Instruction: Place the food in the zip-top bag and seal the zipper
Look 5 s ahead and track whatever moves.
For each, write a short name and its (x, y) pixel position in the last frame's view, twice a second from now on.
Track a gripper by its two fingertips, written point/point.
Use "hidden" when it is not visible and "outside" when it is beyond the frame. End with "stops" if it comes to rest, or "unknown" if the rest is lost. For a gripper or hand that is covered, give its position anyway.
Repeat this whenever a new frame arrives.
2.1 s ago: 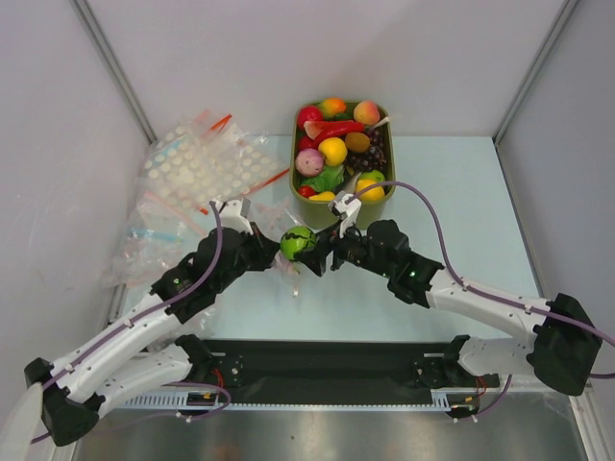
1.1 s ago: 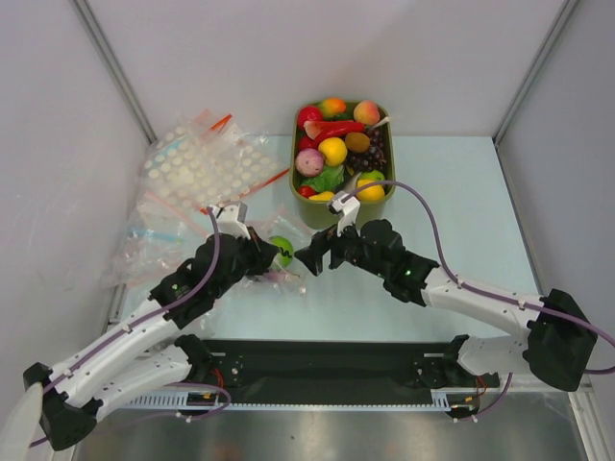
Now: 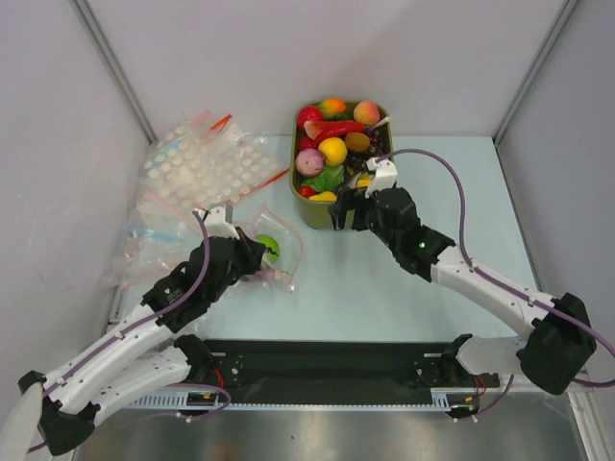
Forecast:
clear zip-top bag with pink zipper: (265, 252) (266, 252) (267, 252) (267, 252) (267, 252) (267, 252) (267, 252) (268, 252) (271, 253) (278, 257) (280, 261)
small green striped watermelon: (264, 250) (264, 250) (265, 250) (265, 251) (265, 251) (265, 251) (265, 251) (266, 252) (272, 252) (282, 255) (281, 260)
yellow-orange lemon: (370, 190) hidden (364, 195) (367, 194) (367, 195) hidden hidden hidden (317, 220) (305, 239) (304, 249)
purple eggplant: (257, 275) (257, 275) (258, 275) (260, 276) (260, 277) (260, 277) (261, 277) (262, 277) (267, 277) (278, 279) (277, 283)
purple onion: (309, 162) (309, 162) (310, 164) (310, 164) (310, 164) (311, 165) (312, 166) (313, 171) stops
robot's left gripper: (263, 245)/(263, 245) (264, 245)/(264, 245) (266, 244)/(266, 244) (266, 245)/(266, 245) (267, 245)/(267, 245) (267, 245)/(267, 245) (267, 245)/(267, 245) (267, 245)/(267, 245) (272, 245)/(272, 245) (284, 244)/(284, 244) (296, 243)/(296, 243)
robot's right gripper: (330, 206)/(361, 201) (346, 189)/(377, 187) (353, 188)/(371, 186) (368, 182)/(378, 181) (343, 182)/(375, 178) (346, 196)/(376, 190) (352, 200)/(372, 197) (349, 186)/(369, 183) (299, 236)/(314, 222) (287, 253)/(301, 237) (293, 256)/(309, 241)

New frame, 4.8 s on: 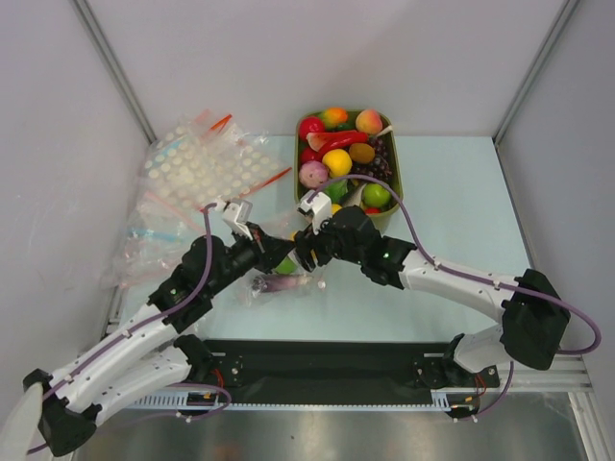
clear zip-top bag with pink zipper: (282, 261) (277, 261) (266, 264) (260, 260) (269, 256) (299, 247) (261, 252) (242, 251) (241, 250) (251, 250) (253, 250)
small green striped watermelon: (283, 260) (278, 260) (263, 269) (254, 267) (265, 264) (321, 256) hidden hidden hidden hidden hidden
yellow-orange lemon: (304, 246) (305, 254) (290, 267) (282, 262) (284, 263) (300, 271) (246, 270) (237, 267) (238, 264) (244, 264) (245, 265)
purple eggplant: (280, 283) (273, 282) (259, 291) (253, 289) (263, 284) (298, 269) (247, 286) (242, 283) (244, 283) stops
robot's left gripper: (296, 243)/(296, 243) (291, 244)/(291, 244) (277, 248)/(277, 248) (264, 244)/(264, 244) (266, 244)/(266, 244) (262, 243)/(262, 243) (250, 240)/(250, 240) (225, 240)/(225, 240) (228, 236)/(228, 236) (243, 236)/(243, 236) (246, 237)/(246, 237)
robot's right gripper: (290, 254)/(305, 239) (292, 253)/(314, 234) (299, 235)/(317, 223) (297, 238)/(313, 230) (305, 233)/(305, 233) (314, 225)/(314, 225) (303, 233)/(317, 225) (318, 222)/(342, 210) (360, 181)/(387, 185) (377, 166)/(392, 172) (385, 167)/(396, 172)

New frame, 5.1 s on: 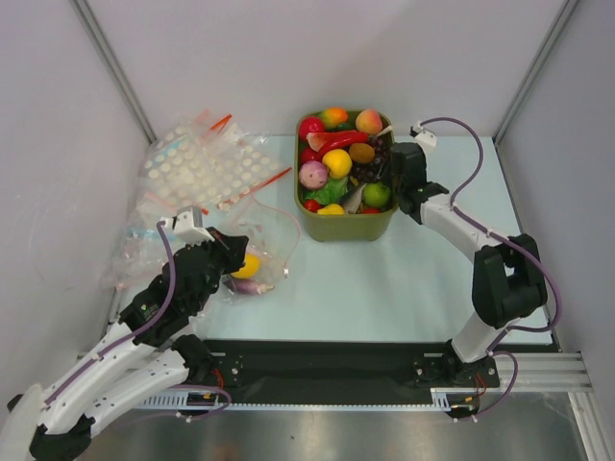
clear zip-top bag with pink zipper: (254, 250) (254, 250) (262, 250) (269, 248) (275, 247) (278, 246) (282, 250) (282, 258) (272, 272) (286, 260) (303, 241)
small green striped watermelon: hidden hidden hidden hidden hidden (253, 258) (256, 259) (253, 266) (241, 286) (259, 272) (283, 248)
yellow-orange lemon: (245, 265) (245, 265) (248, 266) (254, 266) (264, 264) (271, 263) (274, 265) (273, 271) (270, 282) hidden hidden
purple eggplant: (248, 286) (248, 286) (251, 287) (258, 286) (267, 285) (274, 285) (275, 286) (274, 291) (274, 302) (289, 290) (307, 270)
bunch of dark red grapes: (371, 170) (371, 170) (372, 167) (366, 178) (344, 197) (335, 200) (326, 199) (309, 209) (291, 222) (299, 231) (311, 239)
brown kiwi: (361, 153) (361, 153) (363, 151) (361, 163) (364, 171) (363, 172) hidden hidden (364, 172) stops
robot's left gripper: (246, 237)/(246, 237) (246, 237)/(246, 237) (258, 238)/(258, 238) (281, 226)/(281, 226) (273, 225)/(273, 225) (273, 226)/(273, 226) (284, 231)/(284, 231) (284, 233)/(284, 233) (275, 233)/(275, 233) (276, 233)/(276, 233) (290, 224)/(290, 224)
robot's right gripper: (385, 167)/(396, 172) (391, 166)/(391, 166) (393, 159)/(393, 159) (376, 161)/(376, 161) (357, 170)/(357, 170) (345, 170)/(345, 170) (330, 168)/(330, 168) (307, 181)/(307, 181) (291, 197)/(291, 197) (306, 204)/(306, 204) (315, 213)/(315, 213)

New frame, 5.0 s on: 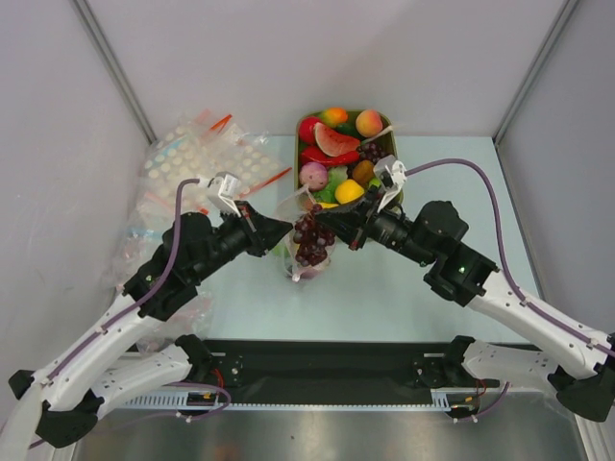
clear zip-top bag with pink zipper: (305, 239) (301, 258) (305, 276) (303, 278) (288, 265) (278, 261) (250, 257) (264, 260) stops
small green striped watermelon: (284, 246) (277, 267) (281, 292) (282, 290) (269, 281) (256, 275) (217, 266) hidden hidden hidden hidden
yellow-orange lemon: hidden (297, 269) (306, 290) (305, 299) (295, 288) (282, 284) (239, 279) (245, 280) stops
purple eggplant: (308, 269) (298, 291) (316, 309) (314, 312) (308, 297) (294, 293) (246, 294) (249, 299) stops
bunch of dark red grapes: (312, 239) (314, 247) (308, 251) (297, 274) (278, 273) (266, 270) (236, 259) (252, 263) stops
robot's left gripper: (291, 224)/(291, 224) (303, 233)/(303, 233) (309, 243)/(309, 243) (297, 237)/(297, 237) (281, 230)/(281, 230) (260, 218)/(260, 218) (269, 216)/(269, 216) (280, 223)/(280, 223) (273, 225)/(273, 225) stops
robot's right gripper: (316, 214)/(316, 214) (307, 222)/(307, 222) (300, 228)/(300, 228) (307, 228)/(316, 219) (310, 231)/(329, 219) (296, 229)/(296, 229) (304, 231)/(313, 228) (311, 229)/(332, 222) (321, 189)/(347, 189) (306, 178)/(330, 182) (311, 176)/(325, 179)

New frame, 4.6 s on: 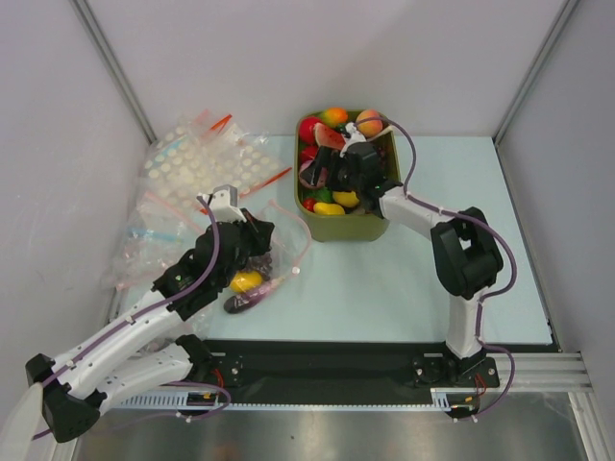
clear zip-top bag with pink zipper: (263, 258) (265, 259) (267, 260) (268, 261) (269, 262) (269, 262) (270, 260) (271, 260) (277, 258) stops
yellow-orange lemon: (246, 280) (247, 280) (247, 280) (250, 281) (255, 282) (255, 282) (255, 282) (255, 282) (261, 282) stops
purple eggplant: (249, 299) (249, 299) (250, 300) (252, 300) (257, 300) (257, 300) (257, 300) (257, 300) (263, 299) (268, 299) (268, 299)
bunch of dark red grapes: (253, 263) (254, 264) (255, 264) (259, 265) (263, 266) (261, 266) (259, 266) (259, 265) (264, 264) stops
purple onion: (312, 174) (313, 189) (315, 203) (309, 220) (294, 245) (285, 264) (285, 263) (286, 263) (291, 266) stops
robot's left gripper: (271, 223)/(271, 223) (273, 224)/(273, 224) (287, 227)/(287, 227) (289, 228)/(289, 228) (283, 226)/(283, 226) (283, 227)/(283, 227) (270, 225)/(270, 225) (272, 225)/(272, 225) (280, 228)/(280, 228) (278, 227)/(278, 227) (275, 225)/(275, 225)
robot's right gripper: (303, 175)/(327, 179) (314, 179)/(328, 181) (335, 183)/(350, 181) (308, 231)/(321, 221) (294, 250)/(306, 239) (290, 251)/(311, 233) (310, 232)/(335, 219) (311, 237)/(324, 230) (323, 231)/(323, 231) (320, 231)/(340, 222) (343, 210)/(370, 205)

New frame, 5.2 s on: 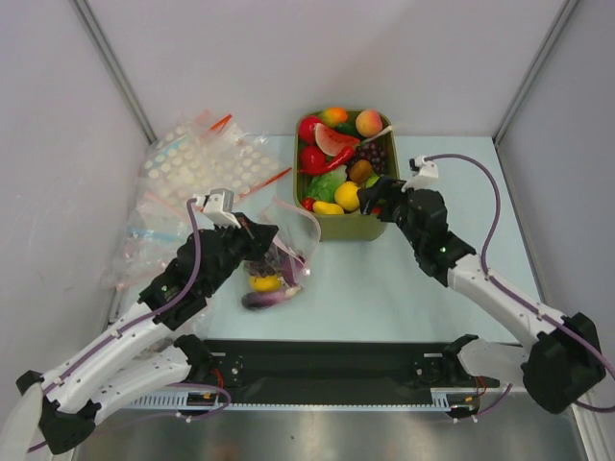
brown kiwi: (360, 172) (360, 172) (358, 173) (357, 172) (358, 166) (328, 193) (304, 218) (294, 236) (286, 249) stops
robot's right gripper: (358, 191)/(385, 194) (352, 162)/(376, 174) (357, 159)/(380, 174) (356, 160)/(368, 168) (359, 150)/(372, 158) (328, 171)/(341, 173) (296, 206)/(310, 200) (290, 224)/(314, 212) (310, 227)/(335, 216) (313, 229)/(327, 223) (321, 227)/(321, 227)

